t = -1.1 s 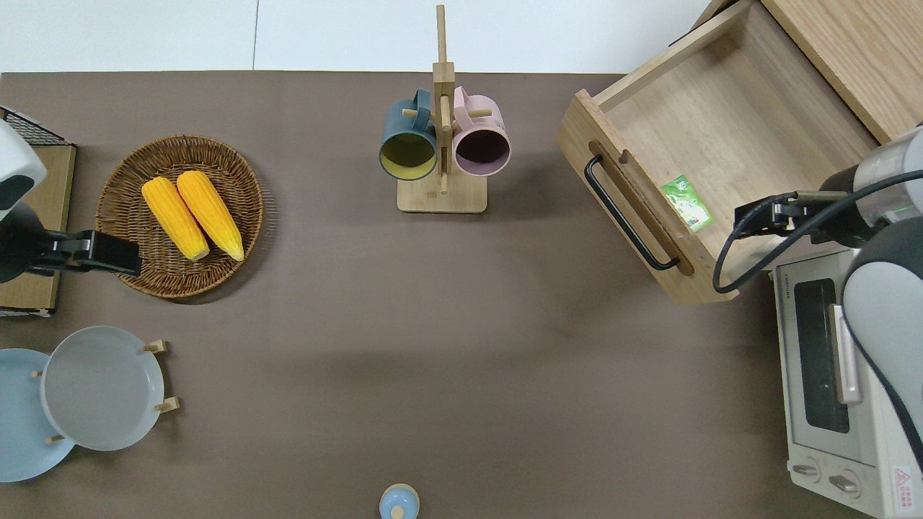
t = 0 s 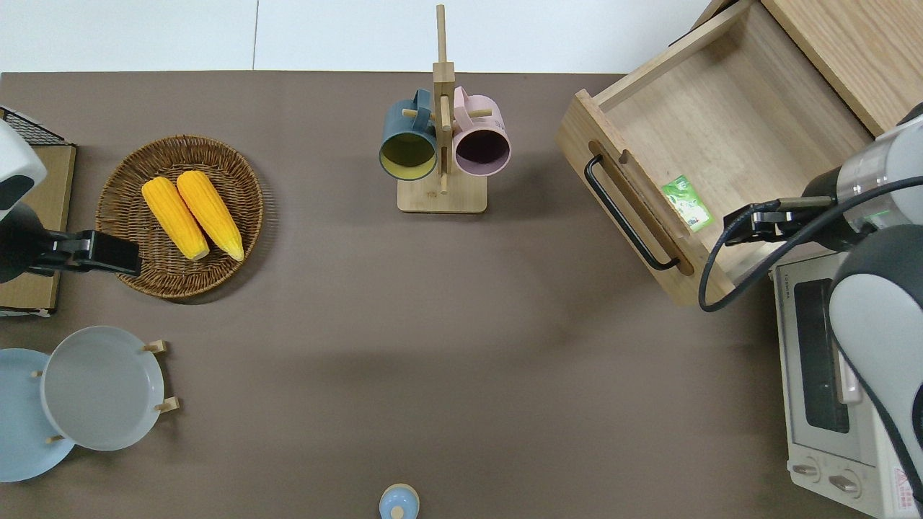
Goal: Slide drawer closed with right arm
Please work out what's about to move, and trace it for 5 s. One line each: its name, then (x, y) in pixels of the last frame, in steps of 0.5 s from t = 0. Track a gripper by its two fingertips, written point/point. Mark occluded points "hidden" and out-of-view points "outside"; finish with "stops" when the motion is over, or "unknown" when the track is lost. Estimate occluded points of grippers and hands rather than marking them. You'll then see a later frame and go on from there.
wooden drawer with black handle: (727, 151) (727, 151) (727, 151) (727, 151) (727, 151) (727, 151) (727, 151) (727, 151) (727, 151) (735, 146) (775, 120)
right gripper: (724, 219)/(725, 236) (730, 220)/(732, 238) (737, 221)/(738, 239) (716, 228)/(718, 245) (640, 247)/(644, 261) (580, 259)/(586, 270) (580, 239)/(587, 251) (590, 221)/(597, 232) (608, 208)/(615, 220) (625, 195)/(633, 207) (665, 169)/(673, 181)

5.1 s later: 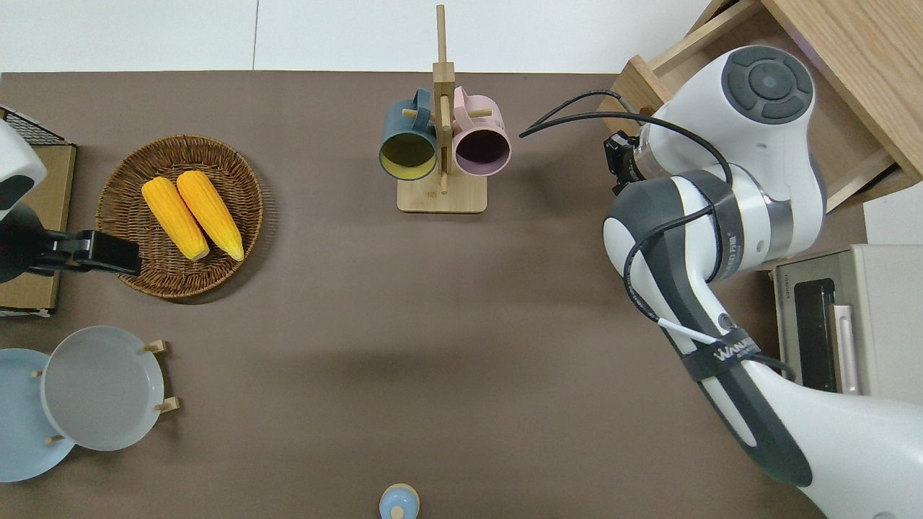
wooden drawer with black handle: (780, 117) (833, 82) (848, 72) (877, 52) stops
right gripper: (671, 166)/(678, 177) (723, 134)/(731, 145) (739, 125)/(746, 136) (770, 110)/(777, 122) (744, 122)/(751, 134) (718, 134)/(725, 145) (694, 147)/(701, 159) (687, 169)/(694, 180) (688, 184)/(694, 196) (695, 193)/(700, 208) (702, 202)/(706, 219)

